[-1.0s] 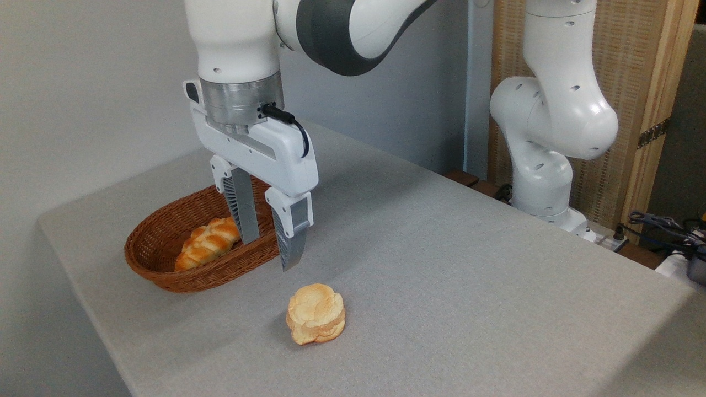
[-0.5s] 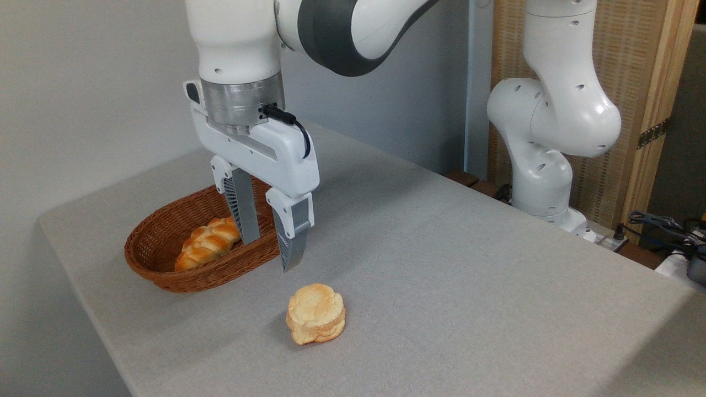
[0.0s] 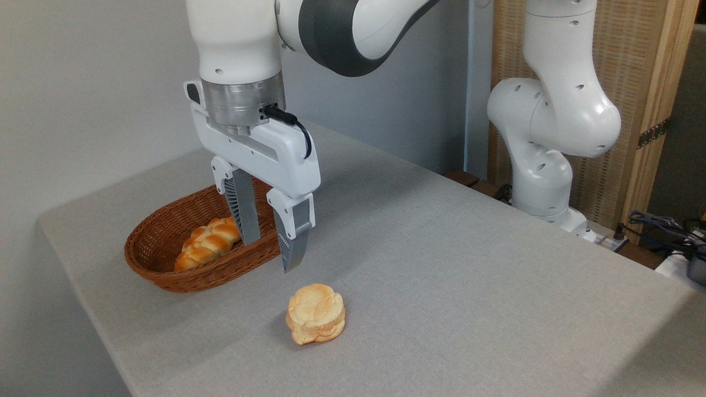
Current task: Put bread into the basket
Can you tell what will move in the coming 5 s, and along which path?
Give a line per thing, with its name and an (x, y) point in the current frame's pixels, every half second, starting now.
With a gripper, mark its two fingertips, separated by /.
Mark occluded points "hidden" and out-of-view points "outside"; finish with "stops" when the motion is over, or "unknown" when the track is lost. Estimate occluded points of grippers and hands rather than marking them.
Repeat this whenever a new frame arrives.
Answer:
round pale bread bun: (316, 313) (316, 313) (316, 313) (316, 313) (317, 316) (318, 317) (318, 318) (288, 287) (250, 248) (219, 210) (214, 207)
white gripper with gray fingers: (252, 241)/(291, 269) (253, 243)/(292, 270) (276, 258)/(316, 285) (288, 283)/(328, 313) (297, 302)/(333, 328) (301, 307)/(331, 329) (303, 309)/(327, 327) (274, 277)/(294, 294) (237, 236)/(254, 253) (210, 202)/(225, 217) (203, 194)/(220, 211)

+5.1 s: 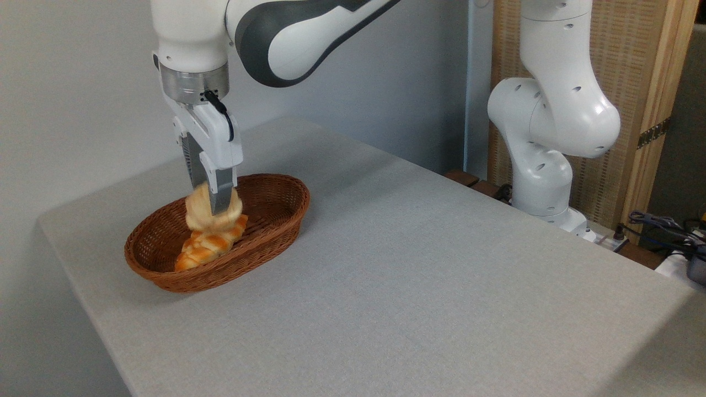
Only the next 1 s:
round pale bread bun: (214, 208) (238, 216) (263, 224)
white gripper with gray fingers: (203, 194)/(221, 212) (205, 218)/(234, 242) (206, 241)/(248, 272)

